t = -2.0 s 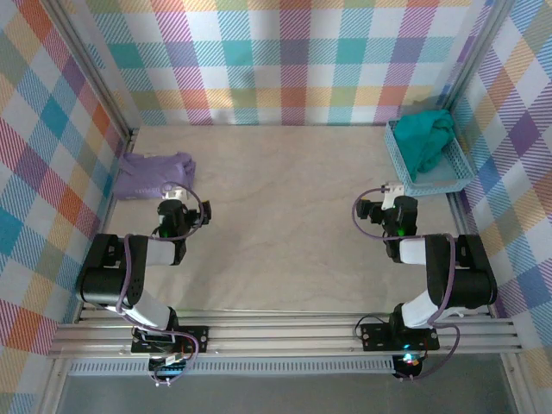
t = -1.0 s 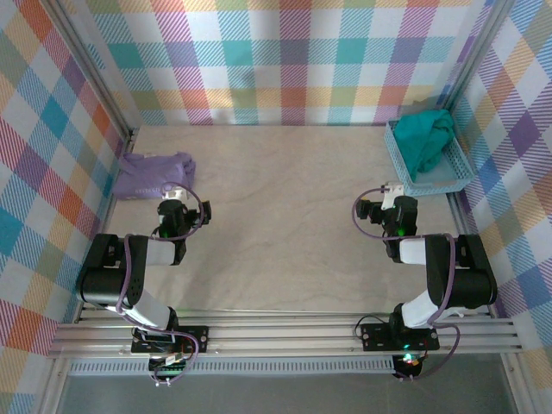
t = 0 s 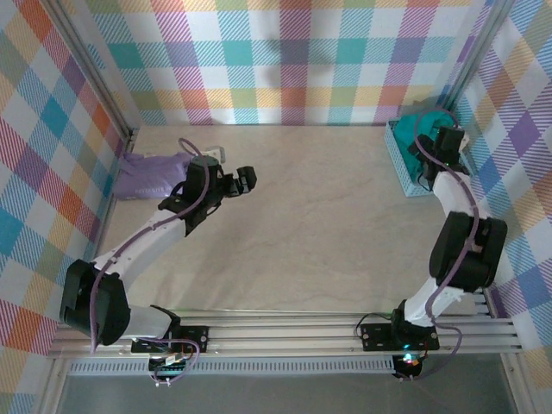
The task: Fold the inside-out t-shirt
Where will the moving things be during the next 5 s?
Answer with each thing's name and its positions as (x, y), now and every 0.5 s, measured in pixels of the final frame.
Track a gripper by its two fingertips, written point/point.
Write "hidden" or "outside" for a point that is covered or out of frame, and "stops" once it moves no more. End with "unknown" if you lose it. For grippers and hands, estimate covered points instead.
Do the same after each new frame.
teal t-shirt: (423, 140) (423, 140) (422, 140) (415, 126) (316, 164) (277, 184) (280, 190) (281, 190) (287, 181) (294, 180) (290, 195)
robot's left gripper: (222, 178)/(250, 172) (232, 185)/(261, 182) (235, 186)/(264, 182) (234, 188)/(263, 185) (181, 188)/(213, 177) (195, 211)/(225, 204) (227, 225)/(250, 223) (249, 219)/(260, 220) (246, 194)/(246, 194) (228, 156)/(228, 156) (235, 165)/(250, 165)
robot's right gripper: (421, 144)/(444, 162) (412, 140)/(424, 159) (413, 144)/(414, 144) (432, 86)/(432, 87) (313, 110)/(313, 110) (318, 150)/(330, 156) (312, 194)/(330, 196) (323, 193)/(332, 194) (332, 144)/(332, 144) (353, 91)/(353, 91) (324, 104)/(333, 106)

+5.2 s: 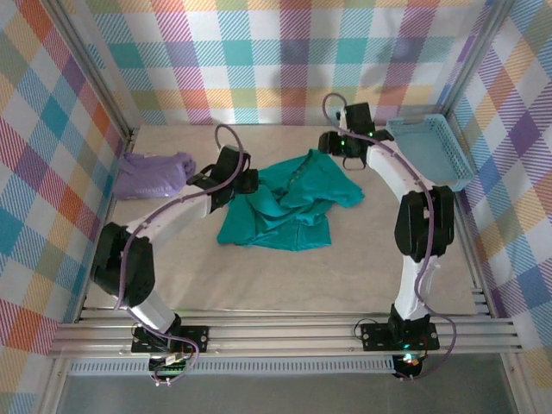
teal t-shirt: (287, 204) (287, 204) (287, 204) (286, 199) (284, 190) (282, 182) (277, 136) (272, 81) (272, 74) (279, 137) (285, 200)
robot's left gripper: (227, 177)/(250, 177) (210, 220)/(233, 217) (210, 224)/(233, 221) (208, 232)/(225, 228) (221, 230)/(222, 230) (202, 168)/(202, 168) (169, 143)/(169, 143) (184, 82)/(184, 82) (171, 91)/(171, 91) (238, 246)/(238, 246) (253, 234)/(273, 242)
robot's right gripper: (322, 144)/(335, 146) (292, 228)/(304, 224) (293, 240)/(298, 239) (297, 224)/(297, 224) (306, 215)/(307, 215) (341, 153)/(341, 153) (375, 131)/(376, 131) (358, 79)/(359, 79) (391, 76)/(392, 76) (361, 220)/(361, 220) (359, 207)/(359, 207)

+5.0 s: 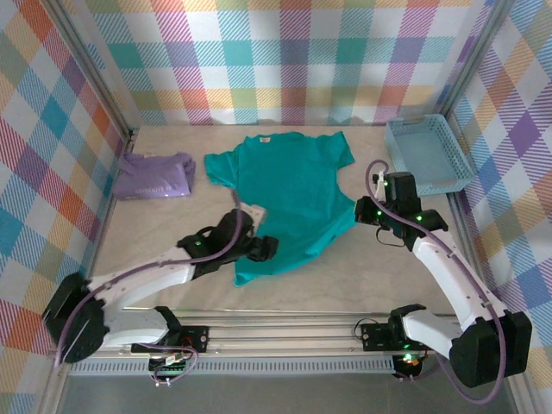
teal t-shirt: (285, 200) (285, 200) (285, 200) (285, 200) (285, 201) (285, 198) (290, 204) (295, 210) (297, 213) (295, 210) (291, 209)
robot's left gripper: (254, 233)/(274, 242) (301, 246)/(315, 263) (307, 248)/(314, 256) (306, 242)/(306, 242) (299, 222)/(299, 222) (295, 204)/(295, 204) (296, 203)/(296, 203) (317, 211)/(317, 211) (313, 206)/(313, 206) (279, 191)/(279, 191) (288, 198)/(288, 199)
robot's right gripper: (358, 207)/(359, 207) (356, 207)/(356, 207) (356, 207)/(357, 207) (357, 209)/(357, 209) (338, 223)/(357, 220) (294, 252)/(301, 244) (291, 222)/(296, 218) (304, 220)/(311, 215) (287, 208)/(298, 198) (292, 210)/(302, 200) (285, 197)/(298, 188)

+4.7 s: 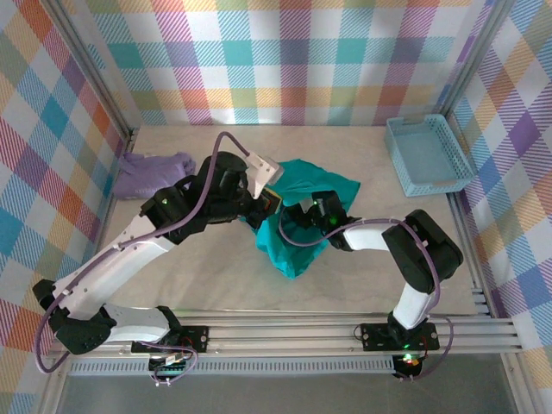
teal t-shirt: (296, 210) (288, 209) (279, 211) (273, 205) (270, 208) (272, 205) (277, 204) (281, 214) (280, 216) (284, 210) (293, 210)
robot's left gripper: (279, 199)/(279, 199) (290, 189)/(290, 189) (293, 182)/(293, 182) (283, 165)/(283, 165) (210, 143)/(210, 143) (218, 173)/(218, 173) (216, 206)/(216, 206) (226, 204)/(241, 200) (253, 203)/(269, 205) (251, 181)/(251, 181) (221, 205)/(235, 198)
robot's right gripper: (291, 207)/(301, 199) (284, 200)/(298, 191) (276, 212)/(290, 198) (280, 214)/(293, 203) (291, 219)/(292, 218) (280, 207)/(281, 206) (285, 168)/(286, 168) (282, 186)/(283, 185) (283, 190)/(284, 189) (303, 167)/(303, 167) (308, 163)/(308, 163)

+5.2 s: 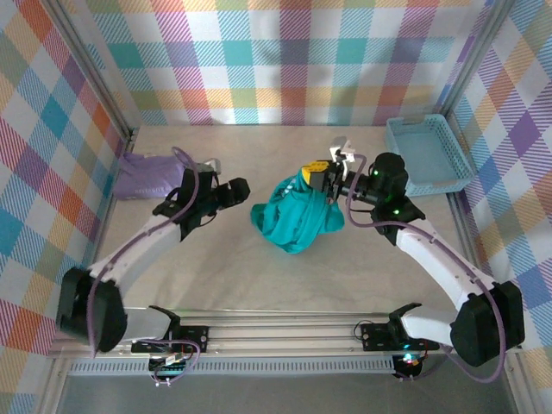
teal t-shirt: (298, 212) (295, 211) (301, 206) (308, 202) (314, 197) (308, 191) (302, 186) (297, 181) (295, 200) (293, 220) (291, 224)
robot's left gripper: (225, 194)/(245, 187) (280, 206)/(281, 206) (264, 216)/(264, 216) (247, 207)/(262, 208) (312, 226)/(312, 226) (258, 225)/(276, 235) (280, 206)/(291, 207) (239, 172)/(239, 172) (256, 240)/(266, 244) (272, 215)/(289, 220) (291, 214)/(303, 215)
robot's right gripper: (303, 169)/(303, 169) (305, 163)/(305, 163) (328, 138)/(329, 138) (318, 160)/(318, 160) (322, 132)/(323, 132) (317, 132)/(317, 132) (311, 166)/(311, 165) (311, 128)/(311, 128) (318, 207)/(319, 207) (326, 221)/(326, 221) (331, 235)/(331, 235)

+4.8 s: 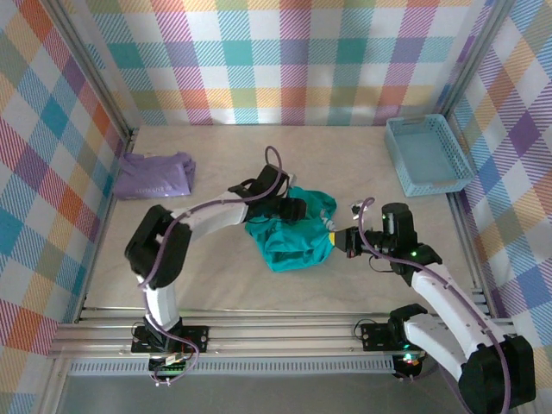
teal t-shirt: (292, 231) (290, 214) (288, 202) (281, 210) (279, 215) (279, 215) (275, 210) (289, 195) (303, 180) (302, 194) (290, 227)
robot's left gripper: (285, 208)/(302, 210) (300, 204)/(300, 204) (253, 167)/(254, 166) (230, 212)/(245, 209) (256, 228)/(274, 232) (281, 224)/(281, 224) (248, 196)/(248, 196) (240, 200)/(240, 200) (227, 171)/(227, 171) (228, 200)/(228, 200) (235, 213)/(235, 213)
robot's right gripper: (331, 235)/(331, 235) (334, 233)/(334, 233) (352, 191)/(353, 190) (306, 193)/(307, 193) (296, 182)/(297, 182) (297, 179)/(297, 179) (288, 174)/(297, 171) (305, 232)/(320, 229) (356, 163)/(357, 163) (357, 213)/(359, 213) (292, 230)/(302, 219)

